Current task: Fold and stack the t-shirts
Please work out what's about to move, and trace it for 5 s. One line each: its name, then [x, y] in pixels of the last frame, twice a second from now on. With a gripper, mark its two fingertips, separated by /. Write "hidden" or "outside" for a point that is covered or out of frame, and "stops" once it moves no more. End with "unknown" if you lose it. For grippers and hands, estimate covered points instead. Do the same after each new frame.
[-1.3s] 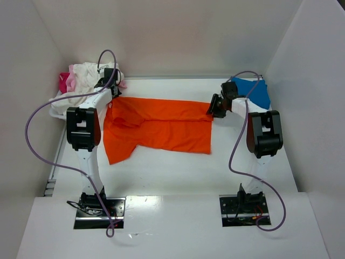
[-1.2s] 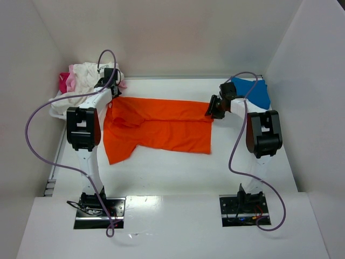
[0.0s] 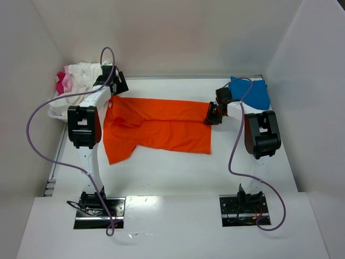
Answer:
orange t-shirt: [153, 126] [153, 126] [153, 126] [154, 126] [165, 124] [169, 124] [170, 123] stops
robot's left gripper: [112, 93]/[124, 89] [122, 93]/[136, 90] [127, 92]/[142, 91] [127, 96]/[142, 95] [126, 97]/[141, 96] [127, 106]/[141, 103] [127, 115]/[139, 110] [130, 112]/[132, 111] [125, 113]/[127, 112] [125, 113]/[137, 108] [130, 119]/[142, 116]
robot's right gripper: [204, 123]/[207, 124] [203, 116]/[203, 116] [202, 123]/[202, 123] [207, 122]/[207, 122] [216, 119]/[216, 119] [219, 115]/[219, 115] [219, 115]/[219, 115] [221, 115]/[221, 115] [222, 115]/[222, 115] [222, 115]/[222, 115] [223, 115]/[227, 116]

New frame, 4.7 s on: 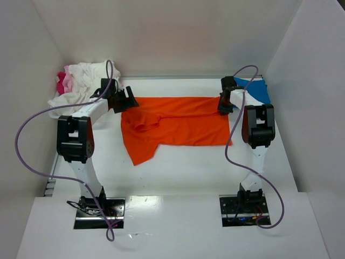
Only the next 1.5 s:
robot's left gripper: [127, 110]/[139, 106] [132, 123]/[142, 119] [139, 125]/[144, 124] [138, 128]/[140, 128]

